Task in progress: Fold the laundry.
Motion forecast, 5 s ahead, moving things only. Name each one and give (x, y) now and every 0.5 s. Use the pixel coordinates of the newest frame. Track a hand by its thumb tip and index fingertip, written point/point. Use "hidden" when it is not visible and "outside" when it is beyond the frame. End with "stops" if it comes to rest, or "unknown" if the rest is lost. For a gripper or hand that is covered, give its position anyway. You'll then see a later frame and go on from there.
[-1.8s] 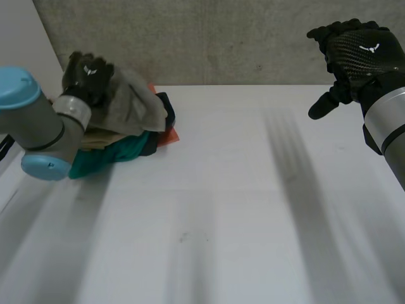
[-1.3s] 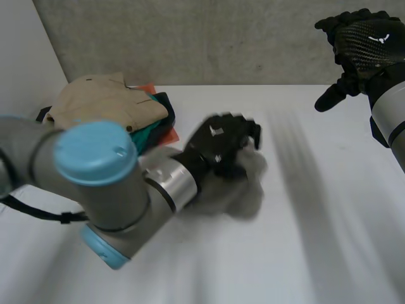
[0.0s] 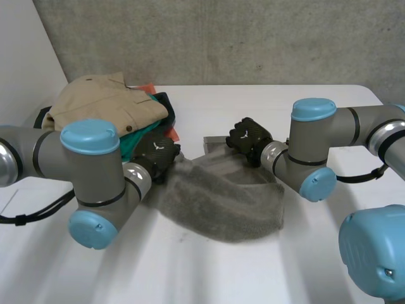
grey towel: (218, 190) (226, 129) (231, 136) (236, 160) (238, 170) (238, 170) (240, 170) (240, 171) (240, 113) (258, 171) (254, 14)
left black robot hand: (163, 179)/(178, 154) (115, 130)/(128, 104) (114, 153)/(129, 119) (125, 194)/(143, 150) (141, 202)/(158, 162) (154, 187)/(168, 160) (148, 168)/(158, 147) (137, 168)/(151, 146) (63, 49)/(68, 37) (111, 111)/(117, 95) (87, 5)/(94, 0)
right black robot hand: (249, 161)/(229, 143) (340, 119)/(321, 91) (350, 134)/(333, 105) (340, 164)/(324, 136) (335, 177)/(321, 148) (335, 180)/(316, 148) (332, 192)/(294, 146) (281, 189)/(269, 179) outside (396, 118)/(378, 94) outside

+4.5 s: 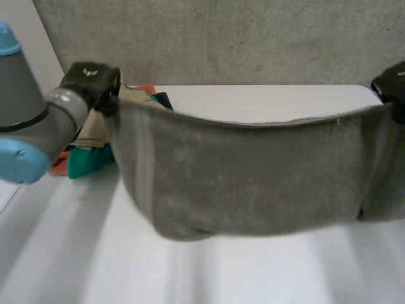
grey towel: (258, 171) (254, 14) (257, 152) (266, 198) (269, 190) (271, 187) (284, 189) (306, 193) (289, 189) (247, 198) (261, 201)
left black robot hand: (111, 111)/(117, 95) (87, 5)/(94, 0) (108, 182)/(123, 160) (119, 223)/(139, 193) (147, 179)/(165, 139) (158, 168)/(176, 121) (157, 171)/(175, 120) (156, 168)/(174, 116) (148, 158)/(159, 101) (152, 163)/(165, 103) (171, 167)/(189, 105)
right black robot hand: (396, 118)/(378, 94) outside outside outside (401, 178)/(385, 127) (403, 184)/(397, 154) outside outside (329, 130)/(318, 101) (243, 209)/(209, 160) (333, 219)/(316, 189)

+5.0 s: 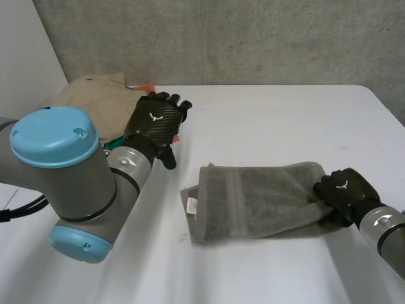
grey towel: (261, 201) (231, 205) (225, 205) (225, 205) (228, 199) (231, 191) (252, 179) (300, 161) (348, 142) (377, 131) (377, 131)
left black robot hand: (171, 167)/(189, 105) (161, 160)/(173, 96) (189, 166)/(201, 100) (194, 219)/(201, 159) (208, 219)/(226, 158) (224, 205)/(258, 142) (233, 193)/(277, 128) (233, 184)/(276, 116) (233, 175)/(275, 104) (174, 146)/(203, 81) (85, 111)/(95, 55)
right black robot hand: (333, 219)/(316, 189) (220, 241)/(199, 195) (261, 199)/(246, 132) (261, 219)/(249, 162) (262, 211)/(252, 165) (262, 196)/(255, 161) (262, 186)/(256, 158) outside outside outside (313, 163)/(277, 111)

